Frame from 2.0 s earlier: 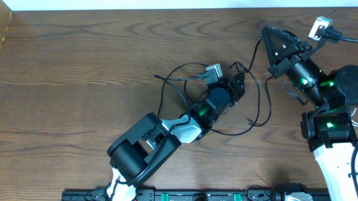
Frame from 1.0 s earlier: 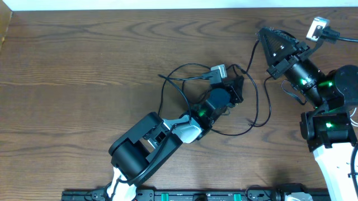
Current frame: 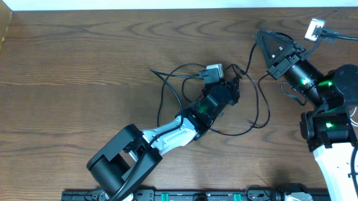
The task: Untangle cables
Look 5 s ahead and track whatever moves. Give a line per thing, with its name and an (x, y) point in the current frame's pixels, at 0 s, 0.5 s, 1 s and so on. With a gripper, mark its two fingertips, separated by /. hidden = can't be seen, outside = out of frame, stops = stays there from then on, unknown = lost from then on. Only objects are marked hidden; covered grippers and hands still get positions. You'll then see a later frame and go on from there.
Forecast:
longer looped black cable: (208, 100) (207, 101) (206, 101) (205, 103) (202, 106) (197, 108) (193, 110) (192, 111) (194, 111) stops
robot's left gripper: (225, 78)/(238, 77) (228, 74)/(242, 72) (234, 71)/(235, 71) (238, 90)/(239, 90) (227, 96)/(228, 96) (208, 99)/(209, 99) (214, 105)/(215, 105) (230, 107)/(231, 107) (237, 105)/(237, 105) (237, 107)/(238, 107) (237, 108)/(238, 109)
robot's right gripper: (257, 35)/(257, 35) (255, 37)/(255, 37) (254, 38)/(254, 38) (260, 35)/(261, 35) (268, 38)/(269, 38) (250, 75)/(263, 78) (244, 82)/(256, 82) (246, 83)/(257, 85) (242, 84)/(251, 89) (235, 82)/(245, 89) (230, 78)/(233, 81)

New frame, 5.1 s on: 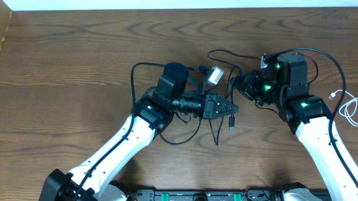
longer looped black cable: (195, 111) (195, 108) (194, 106) (194, 105) (195, 104) (195, 104) (195, 105) (195, 106) (195, 106) (191, 101) (188, 100)
robot's left gripper: (238, 109)/(238, 109) (225, 97)/(226, 97) (206, 96)/(207, 96) (223, 87)/(224, 88) (220, 92)/(238, 93) (226, 99)/(241, 101) (207, 90)/(219, 89) (231, 107)/(242, 113) (232, 108)/(233, 108) (209, 94)/(210, 95) (191, 85)/(192, 85)
robot's right gripper: (231, 80)/(231, 80) (237, 88)/(237, 88) (241, 83)/(241, 83) (234, 86)/(234, 86) (232, 87)/(232, 87) (233, 86)/(233, 86) (236, 84)/(236, 84) (240, 82)/(240, 82) (240, 82)/(241, 82) (242, 86)/(256, 89) (229, 90)/(248, 90)

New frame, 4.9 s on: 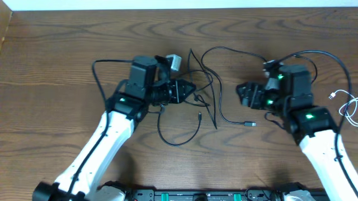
shorter black USB cable: (251, 77) (251, 77) (253, 76) (266, 55) (270, 45) (265, 52) (266, 53) (267, 55) stops
longer looped black cable: (189, 99) (186, 100) (184, 103) stops
robot's left gripper: (194, 86)/(195, 86) (181, 95)/(183, 95) (172, 98)/(189, 96) stops
robot's right gripper: (236, 88)/(254, 90) (222, 91)/(235, 91) (220, 95)/(220, 95) (247, 49)/(247, 49) (266, 30)/(269, 30) (255, 36)/(281, 31) (275, 53)/(295, 54) (283, 74)/(301, 88) (295, 75)/(307, 93) (298, 82)/(307, 94) (302, 79)/(302, 79)

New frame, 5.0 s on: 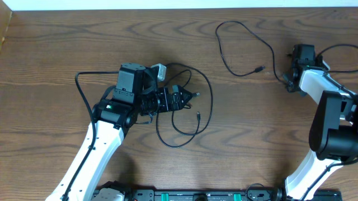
shorter black USB cable: (268, 56) (268, 52) (267, 52) (267, 52) (267, 52) (267, 52) (268, 50) (268, 49) (268, 49) (267, 48) (262, 48)
robot's right gripper: (302, 81)/(302, 81) (318, 38)/(318, 38) (293, 45)/(310, 54) (292, 70)/(304, 79) (294, 74)/(305, 85) (295, 70)/(305, 84) (299, 62)/(310, 77) (301, 58)/(315, 73) (302, 54)/(315, 68) (303, 62)/(312, 71) (304, 64)/(304, 64)

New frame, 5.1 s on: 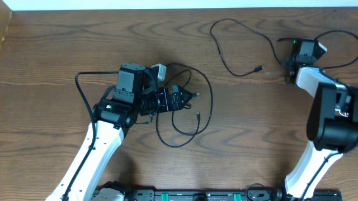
shorter black USB cable: (261, 47) (259, 47) (259, 47) (259, 47) (263, 43) (274, 39) (282, 46) (287, 46) (294, 44) (302, 39) (309, 38)
robot's right gripper: (302, 59)/(302, 59) (292, 28)/(292, 28) (234, 59)/(249, 57) (218, 65)/(230, 60) (228, 43)/(228, 43) (268, 25)/(268, 25) (292, 45)/(292, 45) (288, 57)/(289, 57) (294, 53)/(297, 53) (301, 48)/(303, 48) (316, 33)/(322, 34)

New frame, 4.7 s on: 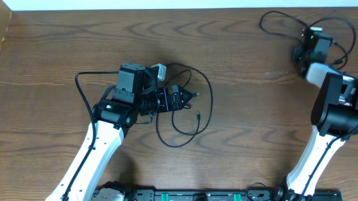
shorter black USB cable: (305, 39) (312, 38) stops
longer looped black cable: (183, 104) (183, 104) (183, 104) (183, 104) (183, 104) (183, 104) (183, 104) (184, 106) (185, 110) (187, 114) (187, 117)
robot's left gripper: (170, 99)/(191, 96) (170, 99)/(191, 96) (170, 99)/(191, 96) (170, 99)/(191, 96) (149, 94)/(171, 87) (132, 97)/(154, 86) stops
robot's right gripper: (308, 46)/(310, 46) (302, 35)/(323, 37) (293, 21)/(322, 22) (250, 40)/(269, 48) (209, 77)/(232, 87) (177, 104)/(200, 120) (167, 95)/(183, 117) (180, 109)/(181, 111) (190, 112)/(192, 114) (204, 121)/(221, 124) (205, 127)/(230, 132)

